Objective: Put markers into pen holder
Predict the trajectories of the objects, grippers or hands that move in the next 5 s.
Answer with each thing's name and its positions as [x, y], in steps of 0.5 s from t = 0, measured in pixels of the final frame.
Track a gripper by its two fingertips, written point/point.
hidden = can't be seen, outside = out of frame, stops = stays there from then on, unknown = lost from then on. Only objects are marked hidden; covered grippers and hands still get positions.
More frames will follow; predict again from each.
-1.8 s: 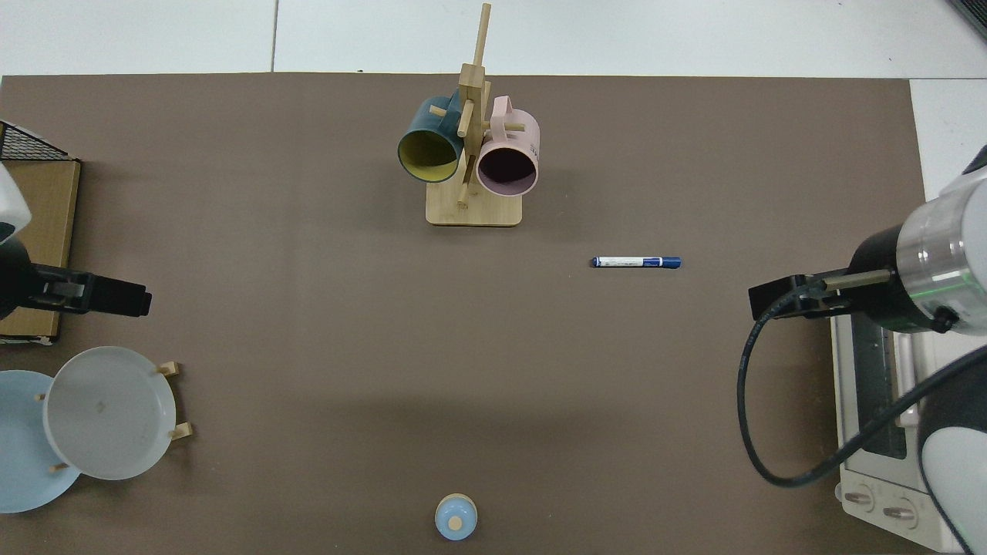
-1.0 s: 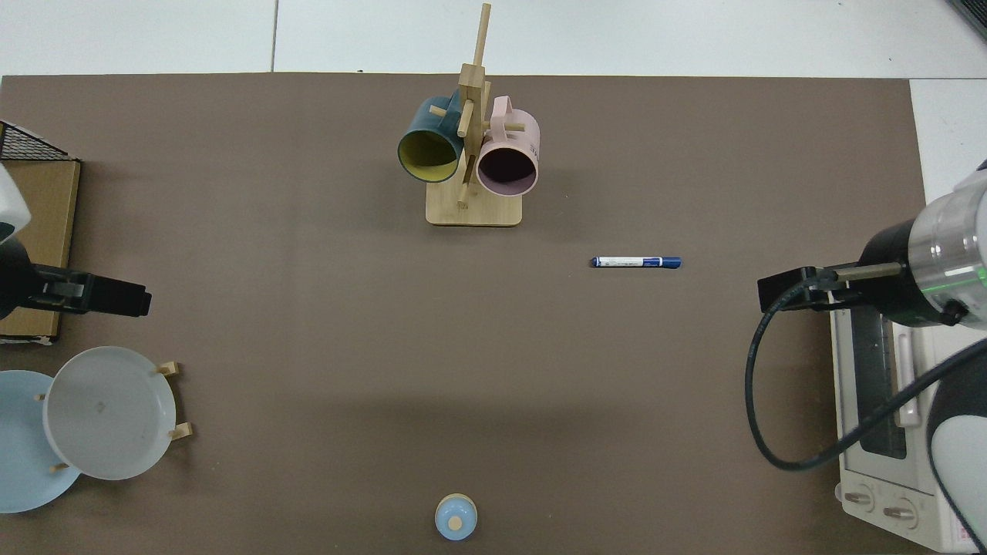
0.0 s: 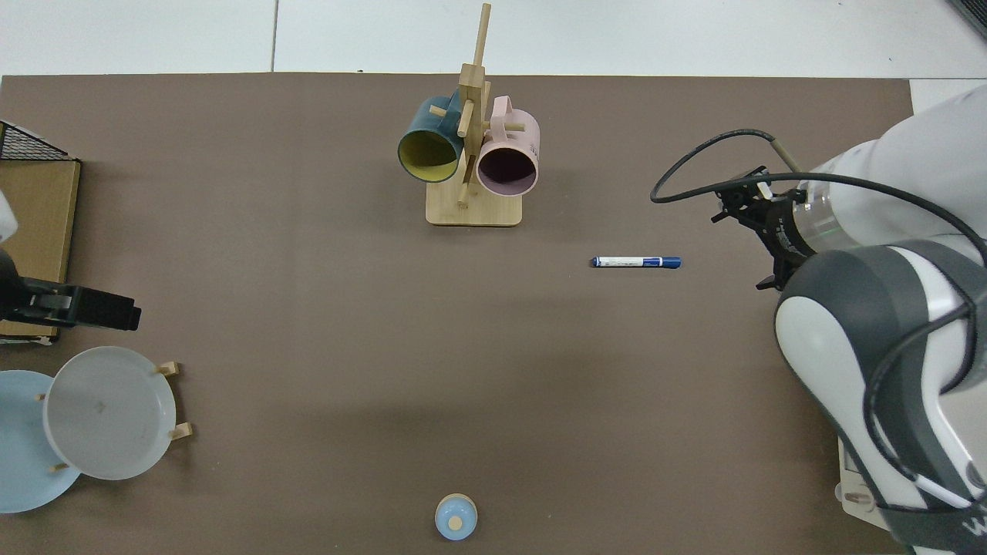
blue and white marker: [637, 262] [637, 262] [637, 262] [637, 262] [637, 262] [636, 260] [638, 256] [646, 250] [627, 267] [573, 297] [512, 326]
robot's left gripper: [130, 321]/[42, 312] [129, 328]/[40, 320] [130, 329]/[41, 321] [132, 332]/[44, 323] [131, 334]/[43, 325] [131, 334]/[43, 325] [140, 336]/[52, 325] [142, 337]/[54, 326] [141, 342]/[52, 331] [150, 335]/[63, 319] [289, 337]/[220, 281]
robot's right gripper: [763, 279]/[721, 218] [682, 262]/[670, 202] [650, 283]/[641, 230] [649, 282]/[643, 231] [649, 279]/[644, 236] [646, 275]/[642, 235] [648, 259]/[647, 250] [656, 253]/[655, 244] [661, 257]/[659, 246] [592, 298]/[590, 284] [527, 334]/[525, 320]

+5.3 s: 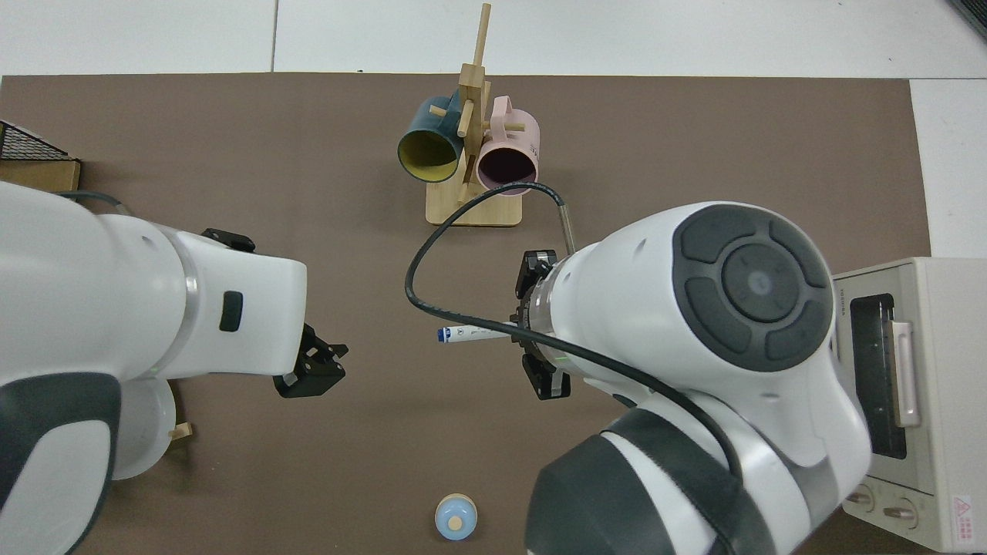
blue and white marker: [504, 330] [452, 345] [421, 342] [415, 335] [411, 330] [408, 328] [401, 326] [390, 319] [379, 303] [324, 311] [231, 294]
robot's left gripper: [339, 351]/[289, 282] [372, 361]/[344, 282] [422, 381]/[402, 310] [422, 371]/[406, 320] [423, 360]/[408, 314] [416, 338]/[409, 318] [414, 336]/[409, 320] [404, 329]/[398, 314] [374, 317]/[367, 302] [316, 339]/[307, 325] [217, 321]/[205, 309]
robot's right gripper: [523, 335]/[521, 321] [474, 350]/[472, 335] [445, 347]/[443, 332] [444, 341]/[442, 327] [438, 331]/[436, 316] [437, 330]/[435, 316] [436, 330]/[435, 316] [493, 339]/[481, 274] [682, 327]/[623, 263] [793, 304]/[709, 276] [860, 276]/[770, 279]

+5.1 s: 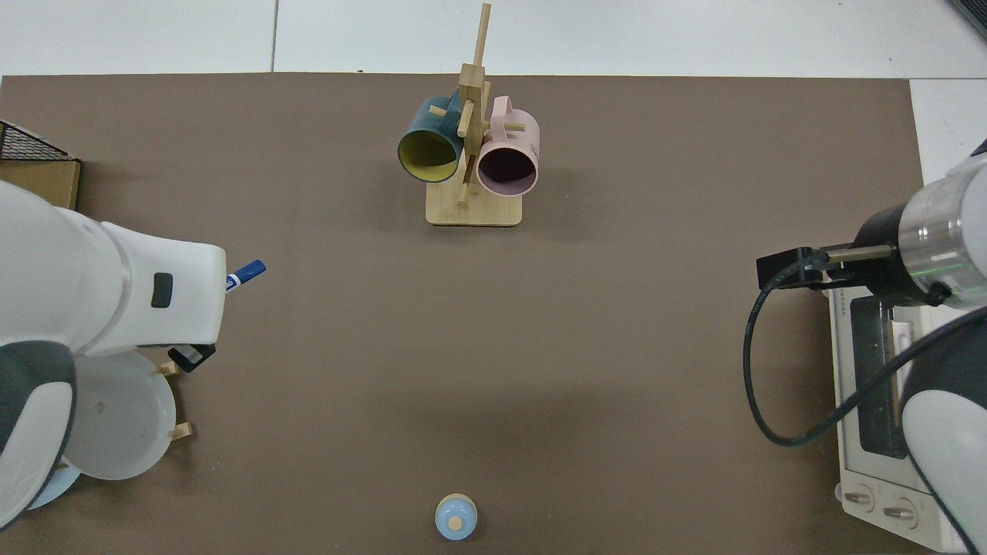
blue and white marker: [211, 290] [66, 256] hidden hidden hidden hidden hidden hidden hidden hidden hidden
robot's left gripper: [197, 319]/[185, 306] [4, 277]/outside outside outside outside outside outside outside outside outside outside

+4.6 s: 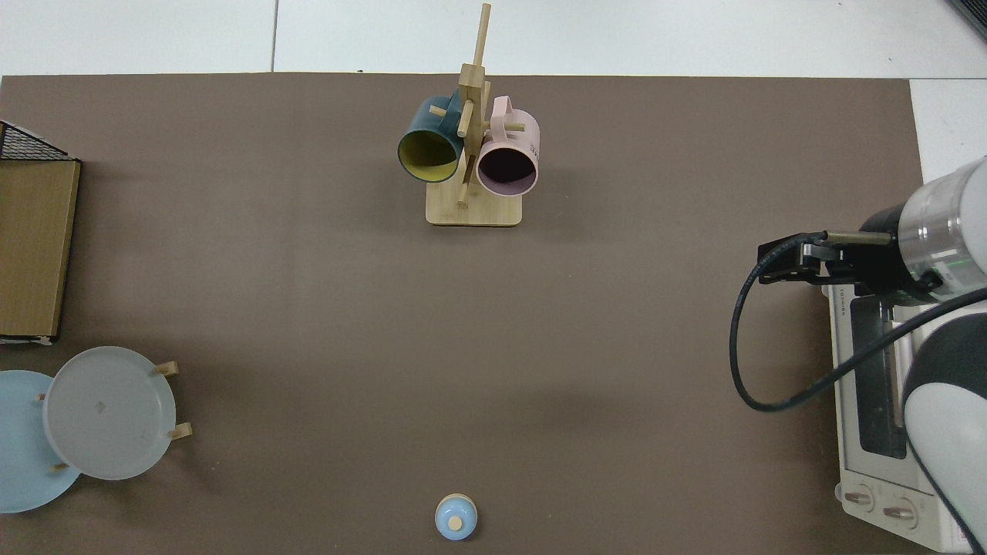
robot's left gripper: outside outside outside outside outside outside outside outside outside outside [59, 316]/outside

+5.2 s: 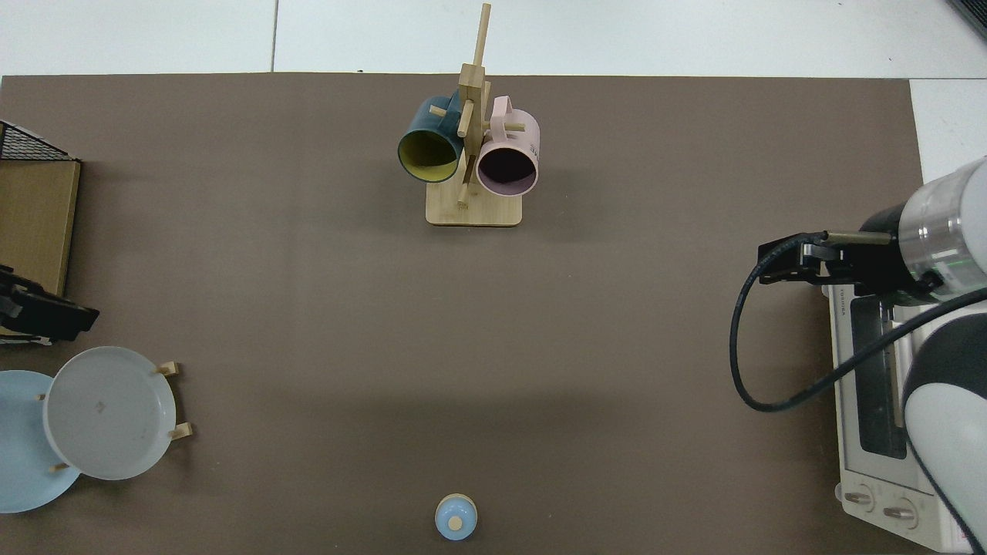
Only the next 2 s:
robot's left gripper: [85, 320]/[6, 281] [107, 319]/[21, 289] [117, 295]/[28, 272] [131, 283]/[43, 264] [131, 282]/[43, 264]

